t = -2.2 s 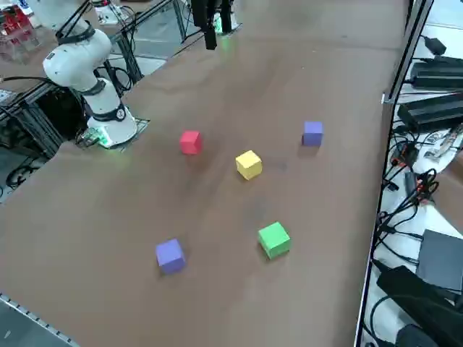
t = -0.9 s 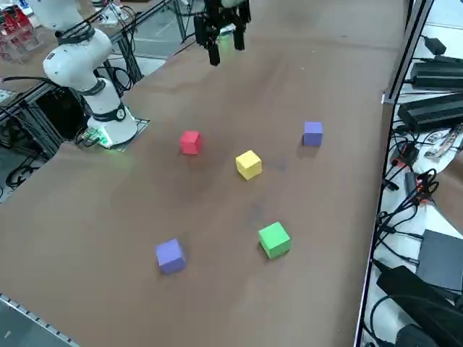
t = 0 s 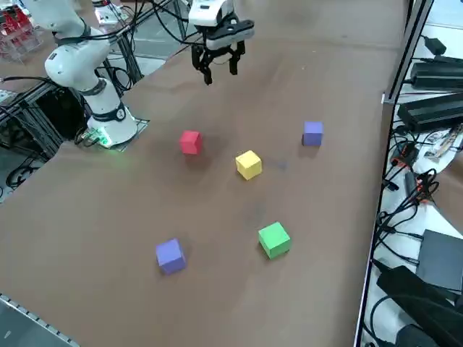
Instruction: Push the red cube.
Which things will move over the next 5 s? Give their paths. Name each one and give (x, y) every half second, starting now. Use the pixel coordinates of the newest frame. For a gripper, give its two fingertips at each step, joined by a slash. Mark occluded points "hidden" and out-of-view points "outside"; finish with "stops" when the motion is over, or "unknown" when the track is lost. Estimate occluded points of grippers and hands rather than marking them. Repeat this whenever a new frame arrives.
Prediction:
black two-finger gripper: (208, 84)/(234, 74) (204, 87)/(229, 79) (201, 90)/(224, 84) (200, 94)/(221, 89) (199, 98)/(218, 95) (198, 103)/(216, 101) (199, 108)/(213, 107) (200, 114)/(211, 113) (200, 119)/(211, 119) (198, 124)/(210, 124) (196, 127)/(208, 128)

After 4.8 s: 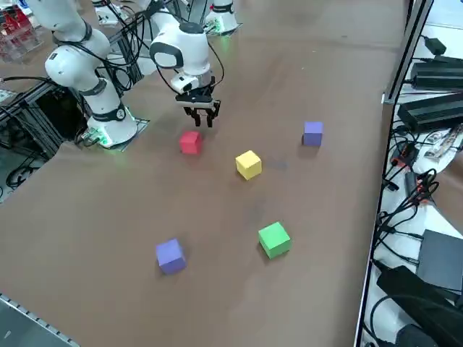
red cube: (190, 142) (190, 142) (190, 142) (190, 142) (188, 146) (184, 154) (180, 161) (173, 171) (162, 182) (151, 195) (140, 207)
black two-finger gripper: (198, 126)/(210, 127) (195, 129)/(206, 130) (193, 131)/(204, 133) (191, 134)/(202, 136) (188, 139)/(199, 142) (184, 146)/(195, 150) (180, 153)/(191, 157) (174, 162)/(185, 167) (164, 174)/(175, 178) (154, 186)/(165, 190) (144, 198)/(155, 203)

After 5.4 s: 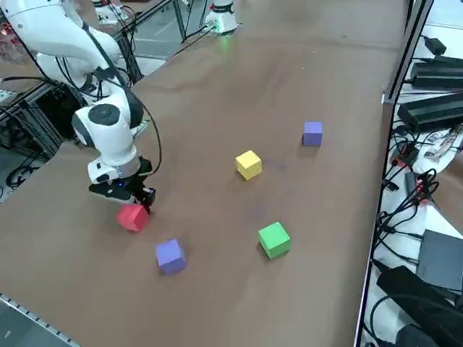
red cube: (132, 217) (125, 224) (117, 231) stops
black two-finger gripper: (136, 207)/(148, 213) (128, 214)/(140, 219) (121, 220)/(132, 226) (122, 212)/(144, 217) (141, 191)/(169, 193) (175, 161)/(203, 160) (200, 148)/(226, 141) (212, 130)/(235, 119) (220, 110)/(238, 95) (226, 91)/(240, 72) (222, 72)/(236, 53)

